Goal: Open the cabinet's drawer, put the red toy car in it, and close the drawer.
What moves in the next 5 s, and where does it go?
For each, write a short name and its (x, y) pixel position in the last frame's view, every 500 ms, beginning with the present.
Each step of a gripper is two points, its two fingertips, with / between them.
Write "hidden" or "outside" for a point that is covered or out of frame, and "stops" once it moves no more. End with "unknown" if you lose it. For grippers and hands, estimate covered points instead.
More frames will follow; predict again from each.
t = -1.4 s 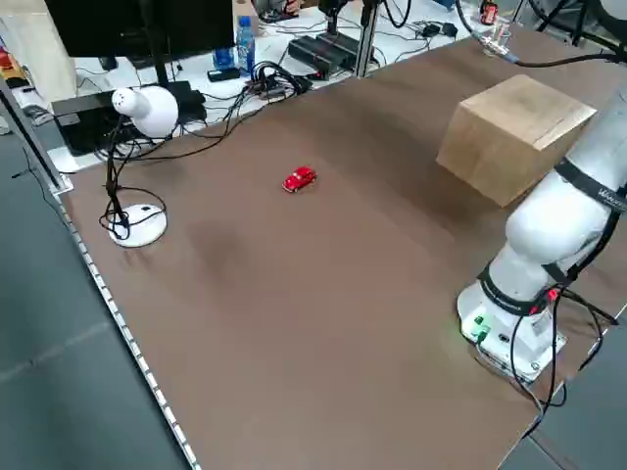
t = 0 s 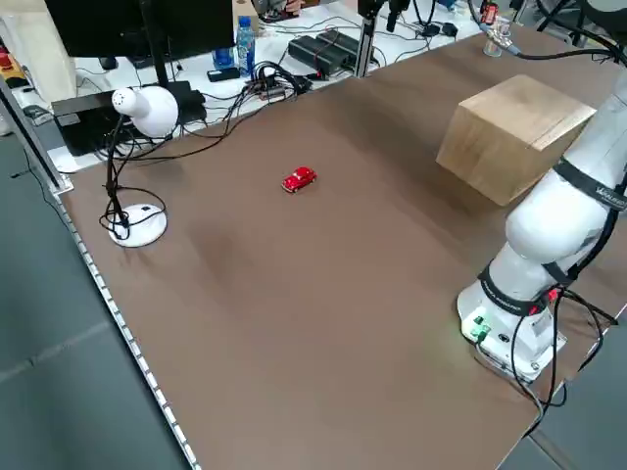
black robot gripper: (365, 26)/(390, 30) (397, 42)/(417, 42) (429, 58)/(443, 54) (461, 74)/(470, 66) (464, 84)/(472, 77) (466, 94)/(474, 88) (467, 98)/(475, 94) stops

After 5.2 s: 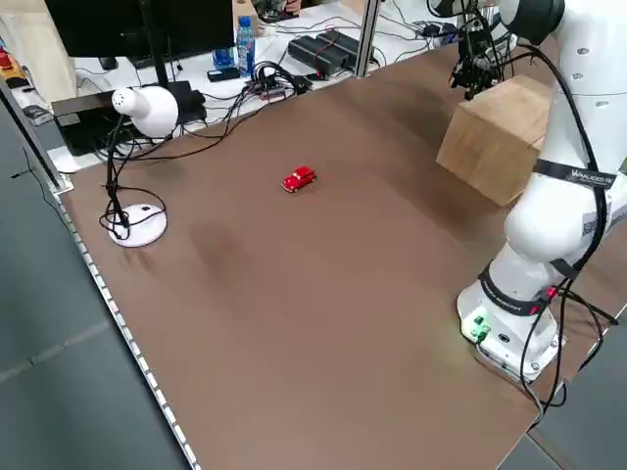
wooden cabinet drawer: hidden hidden hidden hidden hidden hidden hidden hidden (506, 117) (501, 115) (495, 112)

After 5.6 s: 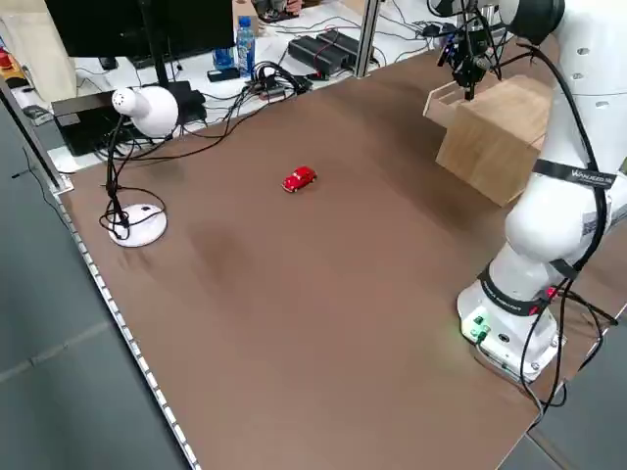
black robot gripper: (466, 100)/(472, 97) (466, 100)/(472, 97) (466, 100)/(472, 97) (466, 100)/(471, 97) (465, 99)/(471, 96) (440, 89)/(449, 84) (398, 72)/(413, 65) (359, 75)/(376, 72) (327, 110)/(339, 121) (309, 134)/(321, 150) (302, 152)/(315, 166)

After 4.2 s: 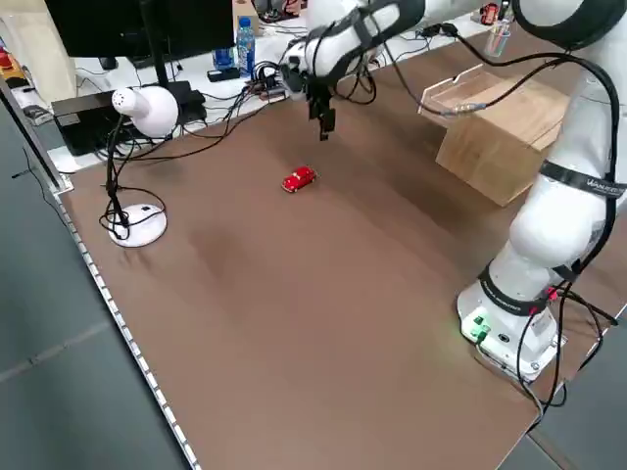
red toy car: (299, 179) (299, 179) (299, 179) (299, 176) (302, 160) (358, 122) (413, 85) (453, 68) (463, 80) (462, 88) (461, 96)
black robot gripper: (313, 123)/(324, 140) (307, 141)/(319, 156) (300, 159)/(313, 172) (294, 170)/(309, 182) (297, 155)/(311, 165) (352, 117)/(366, 127) (408, 80)/(421, 89) (448, 63)/(462, 72) (458, 75)/(472, 83) (457, 83)/(472, 90) (456, 91)/(471, 97)

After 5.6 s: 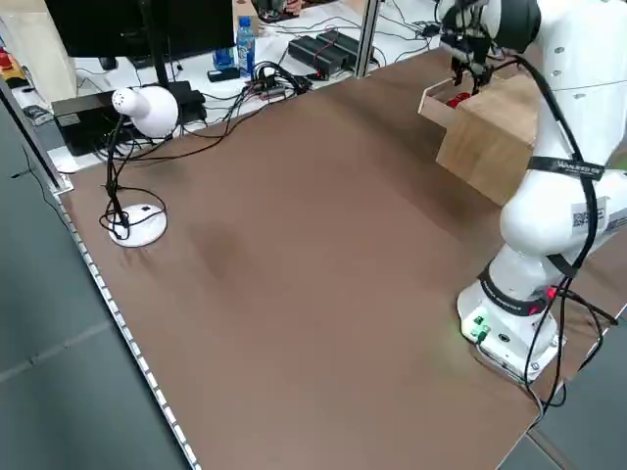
black robot gripper: (456, 84)/(475, 94) (432, 52)/(448, 67) (408, 42)/(413, 57) (388, 36)/(391, 48) (375, 29)/(390, 32) (361, 22)/(389, 17) (383, 31)/(409, 24) (428, 51)/(443, 47) (465, 68)/(470, 65) (466, 70)/(472, 68) (467, 73)/(473, 70)

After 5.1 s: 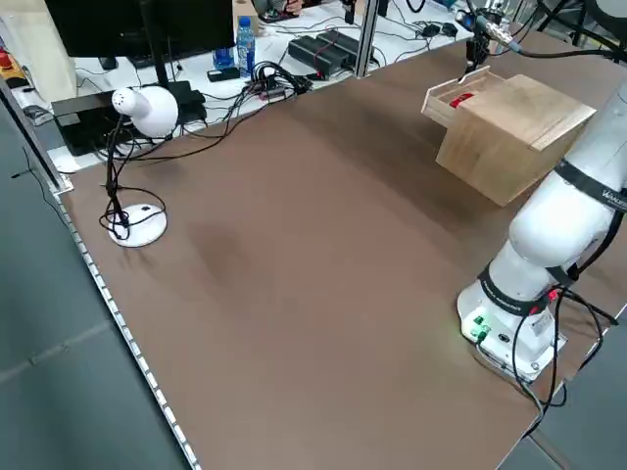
black robot gripper: (467, 73)/(473, 70) (479, 79)/(486, 76) (491, 84)/(498, 81) (454, 68)/(468, 64) (404, 47)/(427, 42) (354, 26)/(385, 19) (344, 22)/(377, 14) stops

